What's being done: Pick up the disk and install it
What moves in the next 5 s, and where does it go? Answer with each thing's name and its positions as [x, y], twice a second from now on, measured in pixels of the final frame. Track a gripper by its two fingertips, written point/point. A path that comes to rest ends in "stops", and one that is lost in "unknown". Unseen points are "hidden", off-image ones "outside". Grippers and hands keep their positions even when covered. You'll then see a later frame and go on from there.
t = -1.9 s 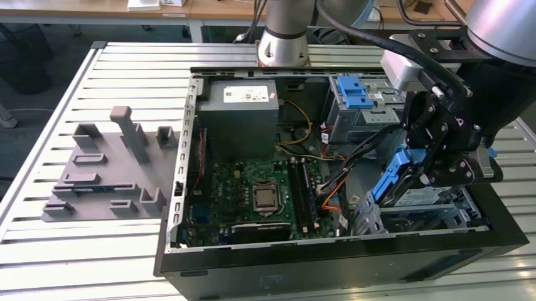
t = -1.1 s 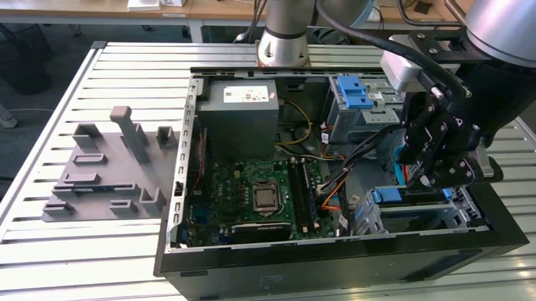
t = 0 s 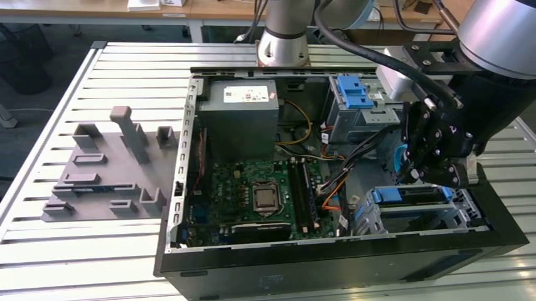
gripper: [406, 176]/[408, 180] [407, 178]/[407, 179] [407, 178]/[407, 179] [407, 178]/[407, 179] [406, 178]/[407, 179] [408, 178]/[408, 179] [412, 178]/[413, 178] [417, 177]/[417, 177] [419, 174]/[419, 174] [421, 171]/[421, 171] [425, 169]/[425, 169]

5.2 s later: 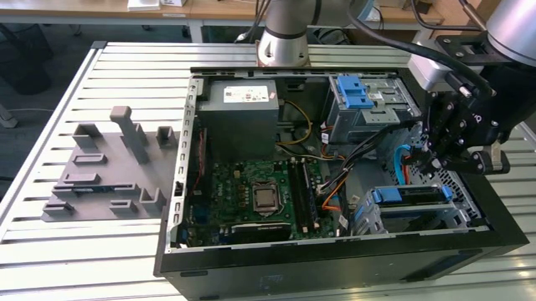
gripper: [427, 168]/[427, 169] [431, 167]/[431, 168] [434, 165]/[434, 166] [435, 163]/[435, 163] [434, 161]/[435, 161] [433, 156]/[433, 157] [432, 154]/[432, 154] stops

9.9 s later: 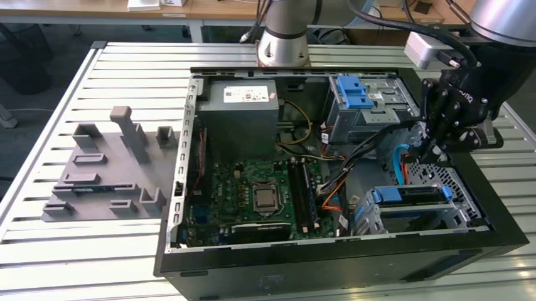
gripper: [427, 155]/[429, 159] [426, 156]/[429, 159] [426, 159]/[428, 162] [425, 160]/[427, 163] [425, 161]/[427, 164] [425, 163]/[427, 167] [426, 166]/[428, 170] [426, 166]/[428, 170] [427, 168]/[429, 172] [429, 172]/[431, 176] [430, 174]/[432, 177]

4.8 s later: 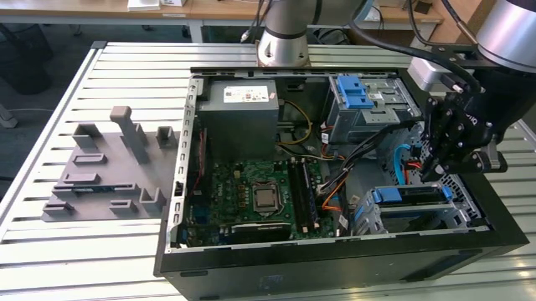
gripper: [430, 173]/[432, 177] [429, 174]/[431, 178] [429, 176]/[431, 179] [430, 178]/[432, 182] [430, 178]/[432, 182] [430, 180]/[432, 184] [430, 181]/[432, 185] stops

